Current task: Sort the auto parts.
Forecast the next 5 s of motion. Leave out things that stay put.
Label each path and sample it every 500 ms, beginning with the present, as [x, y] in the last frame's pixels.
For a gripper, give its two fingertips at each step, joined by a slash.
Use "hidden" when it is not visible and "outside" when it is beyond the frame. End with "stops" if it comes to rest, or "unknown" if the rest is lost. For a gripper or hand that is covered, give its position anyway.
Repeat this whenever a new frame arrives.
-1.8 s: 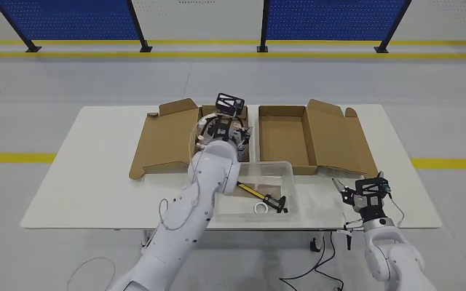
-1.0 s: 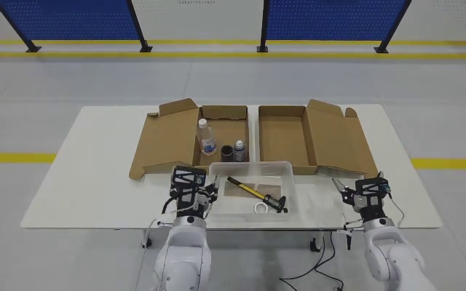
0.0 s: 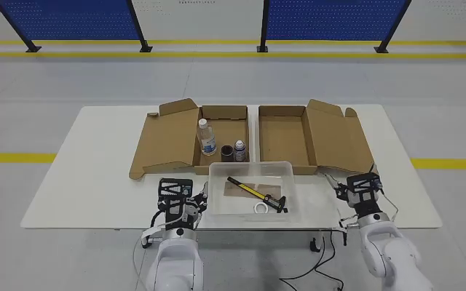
right gripper: [325, 174]/[374, 164] [278, 169]/[317, 140] [269, 176]/[303, 146] [263, 186]/[291, 157] [262, 190]/[287, 163] [260, 192]/[282, 170] [261, 196]/[279, 177] [262, 200]/[277, 184] [263, 204]/[275, 189] [263, 206]/[274, 192] [264, 206]/[272, 195]

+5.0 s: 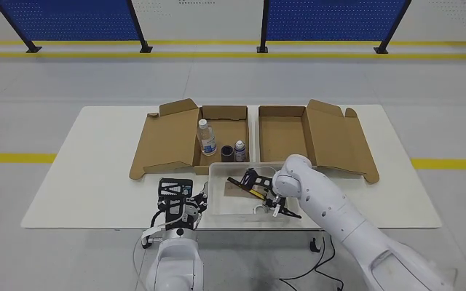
yellow and black caliper: [259, 196] [259, 196] [259, 191] [258, 187] [258, 183] [257, 178] [256, 173] [258, 168] [258, 166] [257, 166] [262, 151]
right gripper: [264, 206]/[272, 195] [265, 205]/[271, 196] [264, 200]/[270, 191] [263, 194]/[268, 186] [262, 188]/[267, 180] [261, 184]/[267, 176] [261, 180]/[266, 172] [262, 175]/[268, 168] [262, 174]/[268, 166] [261, 174]/[267, 166] [267, 160]/[274, 154]

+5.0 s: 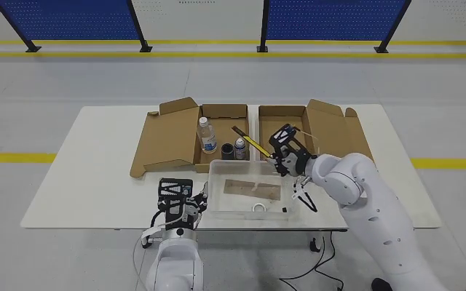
yellow and black caliper: [262, 151] [286, 133] [306, 132] [302, 136] [297, 142] [296, 146] stops
right gripper: [267, 160]/[274, 154] [288, 143]/[296, 139] [303, 140]/[312, 137] [299, 143]/[308, 141] [294, 148]/[303, 146] [293, 148]/[304, 146] [290, 138]/[305, 135] [277, 165]/[290, 159] [265, 191]/[275, 183] [257, 206]/[266, 197] [255, 204]/[263, 195]

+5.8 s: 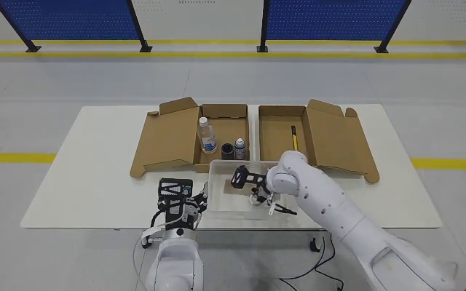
white tape roll: [256, 199] [252, 182] [258, 164] [271, 145] [279, 145] [286, 150] [286, 155] stops
right gripper: [252, 200]/[259, 194] [250, 185]/[255, 176] [257, 167]/[262, 158] [270, 148]/[276, 140] [277, 148]/[284, 141] [283, 152]/[291, 147] [282, 147]/[295, 143] [283, 140]/[305, 135] [302, 137]/[336, 129] [318, 147]/[360, 138] [326, 158]/[371, 151]

